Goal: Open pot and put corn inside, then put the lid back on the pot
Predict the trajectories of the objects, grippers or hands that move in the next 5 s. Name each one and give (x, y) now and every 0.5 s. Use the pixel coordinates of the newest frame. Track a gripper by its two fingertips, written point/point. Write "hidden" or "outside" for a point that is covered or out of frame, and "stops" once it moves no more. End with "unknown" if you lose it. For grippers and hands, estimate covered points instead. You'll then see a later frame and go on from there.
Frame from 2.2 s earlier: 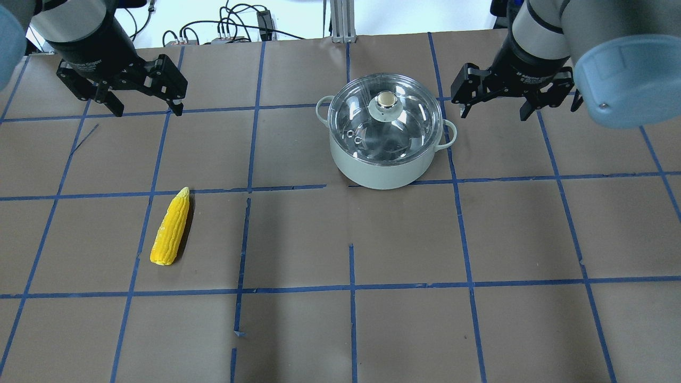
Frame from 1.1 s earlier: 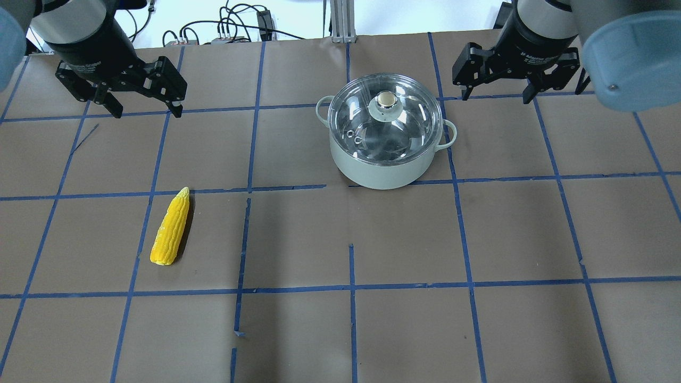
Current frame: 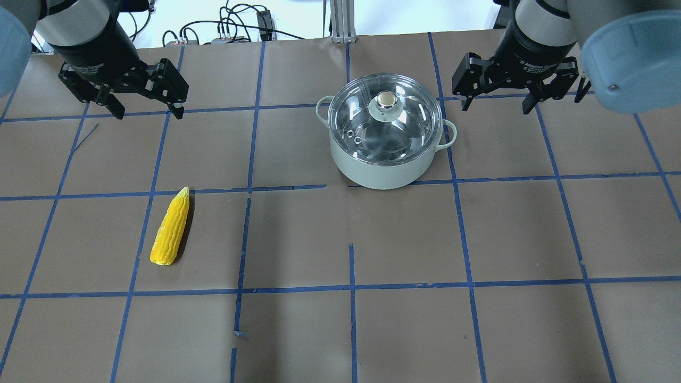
glass pot lid: (385, 119) (385, 119) (385, 119) (385, 119) (385, 119) (385, 119) (385, 119) (386, 118) (393, 106) (411, 90) (430, 85)
robot's left gripper: (122, 113)/(178, 113) (123, 113)/(178, 113) (123, 113)/(179, 113) (123, 114)/(179, 113) (123, 114)/(179, 113) (123, 114)/(179, 113) (123, 114)/(179, 113) (122, 114)/(178, 113) (123, 114)/(178, 113) (128, 126)/(183, 126) (141, 161)/(187, 166)
robot's right gripper: (460, 104)/(514, 107) (457, 102)/(510, 105) (411, 96)/(460, 96) (368, 90)/(413, 88) (357, 94)/(399, 90) (357, 98)/(396, 95) (359, 100)/(395, 97) (368, 102)/(390, 100) (376, 84)/(399, 82) (394, 63)/(421, 61) (412, 59)/(440, 57)

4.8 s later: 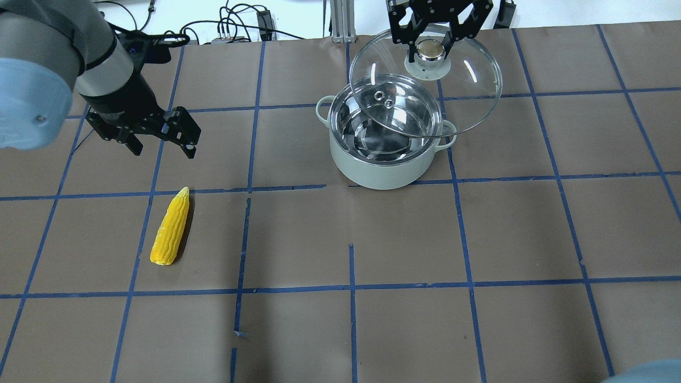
glass pot lid: (426, 82) (435, 90) (447, 97) (458, 105) (468, 112) (469, 112) (469, 112) (469, 112) (470, 112) (472, 113) (482, 110)
yellow corn cob: (171, 227) (171, 227) (171, 227) (171, 227) (171, 227) (170, 223) (173, 204) (201, 159) (256, 123) (326, 102) (353, 110)
robot's left gripper: (140, 149)/(190, 151) (133, 185)/(175, 190) (145, 210)/(183, 215) (151, 215)/(187, 222) (148, 223)/(183, 229) (156, 225)/(176, 228) (161, 209)/(173, 210) (189, 167)/(200, 167) (245, 119)/(257, 117) (317, 91)/(328, 89) (342, 99)/(353, 97)
robot's right gripper: (408, 58)/(436, 56) (416, 63)/(445, 61) (431, 73)/(460, 71) (445, 86)/(475, 84) (449, 87)/(478, 85) (449, 87)/(478, 85) (449, 87)/(478, 85) (449, 87)/(478, 86) (449, 87)/(479, 86) (452, 87)/(481, 86) (462, 84)/(492, 84)

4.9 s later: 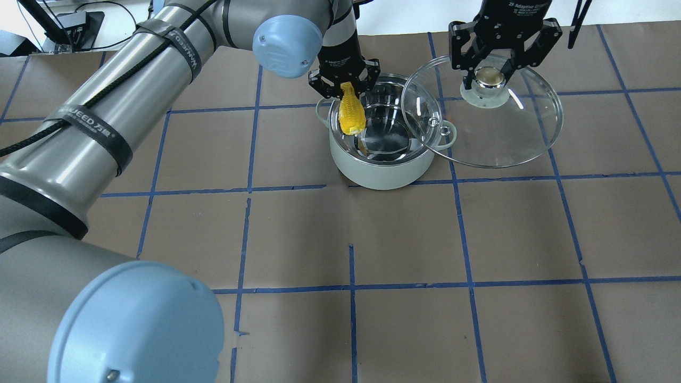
glass pot lid: (482, 110) (484, 110) (484, 111) (486, 110) (491, 108) (464, 105) (433, 103) (406, 104) (394, 110) (389, 114) (387, 117)
yellow corn cob: (350, 109) (370, 121) (376, 129) (380, 131) (392, 134) stops
robot's left gripper: (339, 98)/(350, 96) (358, 109)/(369, 107) (363, 118)/(373, 116) (357, 120)/(379, 117) (348, 114)/(387, 107) (328, 98)/(368, 90) (260, 86)/(304, 82) (172, 110)/(222, 108) (126, 122)/(182, 122) (119, 109)/(177, 106) (123, 111)/(180, 106)
robot's right gripper: (462, 84)/(491, 84) (464, 84)/(493, 83) (464, 85)/(493, 85) (465, 85)/(494, 85) (471, 82)/(501, 82) (461, 79)/(491, 78) (423, 76)/(451, 74) (387, 82)/(412, 79) (376, 90)/(399, 87) (373, 94)/(395, 92) (372, 96)/(394, 93)

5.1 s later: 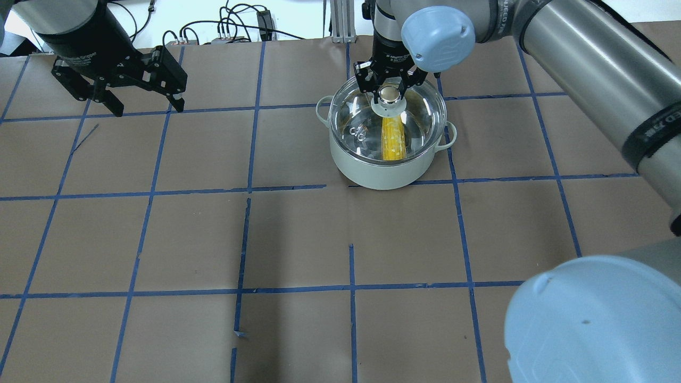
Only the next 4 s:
robot's right gripper: (371, 96)/(393, 94) (370, 97)/(391, 94) (370, 98)/(391, 95) (368, 94)/(391, 91) (364, 88)/(393, 85) (379, 64)/(425, 59) (447, 79)/(499, 74) (468, 103)/(520, 100) (469, 101)/(521, 98)

